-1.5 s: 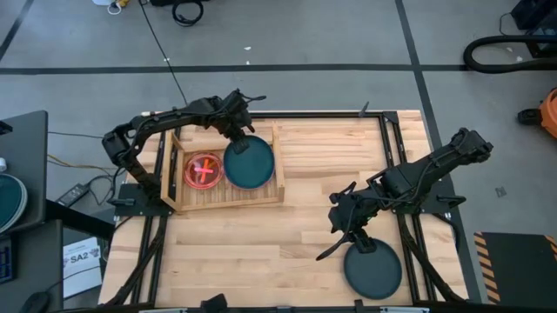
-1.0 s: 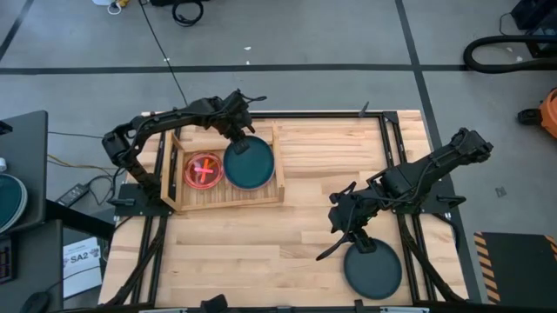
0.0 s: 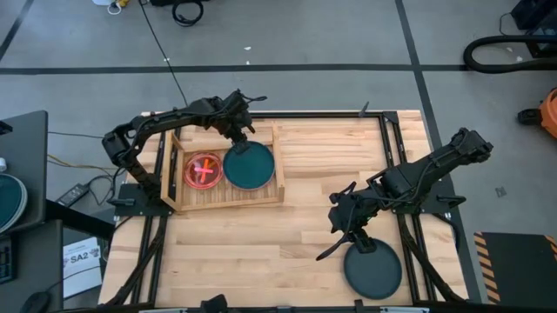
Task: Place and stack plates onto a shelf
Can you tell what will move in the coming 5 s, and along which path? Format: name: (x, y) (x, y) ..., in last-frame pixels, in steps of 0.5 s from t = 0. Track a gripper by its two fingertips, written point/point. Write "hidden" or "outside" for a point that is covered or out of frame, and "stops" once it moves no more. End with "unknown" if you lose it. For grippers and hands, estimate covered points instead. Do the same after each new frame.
dark gray plate: (372, 269) (372, 269) (372, 269) (372, 269) (372, 269) (372, 269) (372, 269) (372, 269) (365, 268) (344, 261) (322, 243)
robot's left gripper: (242, 135)/(246, 142) (242, 135)/(246, 142) (242, 134)/(246, 142) (242, 134)/(246, 142) (242, 134)/(246, 142) (242, 134)/(246, 142) (242, 134)/(246, 142) (242, 134)/(246, 142) (240, 136)/(244, 143) (235, 157)/(239, 165) (240, 185)/(245, 193)
robot's right gripper: (339, 245)/(334, 235) (339, 245)/(334, 235) (339, 245)/(335, 234) (351, 233)/(351, 222) (359, 232)/(358, 221) (359, 239)/(358, 229) (365, 245)/(364, 236) (365, 244)/(365, 236) (364, 241)/(364, 239) (349, 235)/(349, 234) (332, 222)/(332, 222)

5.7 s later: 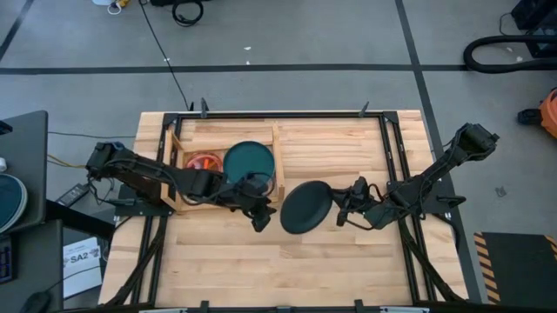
dark gray plate: (306, 207) (304, 195) (302, 190) (299, 190) (296, 193) (295, 200) (289, 207) (282, 213) (274, 219) (257, 170) (245, 150)
robot's left gripper: (271, 202)/(276, 211) (280, 192)/(285, 201) (277, 175)/(283, 184) (277, 176)/(279, 179) (276, 176)/(277, 178) (277, 178)/(277, 179) (277, 184)/(277, 185) (273, 188)/(274, 189) (263, 187)/(264, 188) (241, 145)/(241, 145) (222, 128)/(222, 128)
robot's right gripper: (327, 190)/(327, 190) (328, 179)/(328, 178) (326, 177)/(326, 177) (323, 182)/(324, 181) (319, 193)/(320, 190) (316, 208)/(318, 199) (318, 220)/(317, 209) (322, 222)/(320, 209) (328, 216)/(326, 203) stops

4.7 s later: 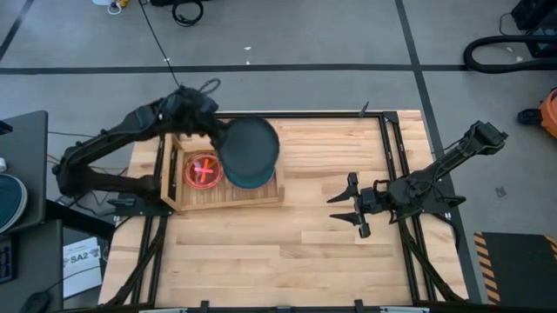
dark gray plate: (248, 147) (243, 151) (245, 155) (247, 159) (249, 163) stops
robot's left gripper: (230, 128)/(231, 128) (225, 132)/(225, 132) (231, 142)/(231, 142) (235, 144)/(236, 145) (234, 143)/(237, 145) (232, 141)/(237, 146) (230, 138)/(236, 144) (241, 143)/(245, 151) (217, 147)/(218, 158) (201, 170)/(198, 182) (202, 178)/(199, 190)

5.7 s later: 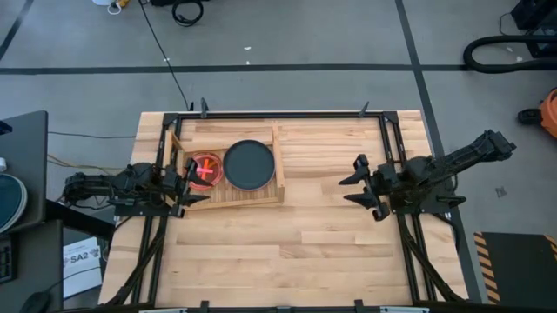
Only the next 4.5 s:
robot's right gripper: (342, 197)/(337, 184) (360, 178)/(357, 166) (360, 179)/(359, 167) (353, 176)/(353, 165) (347, 168)/(350, 158) stops

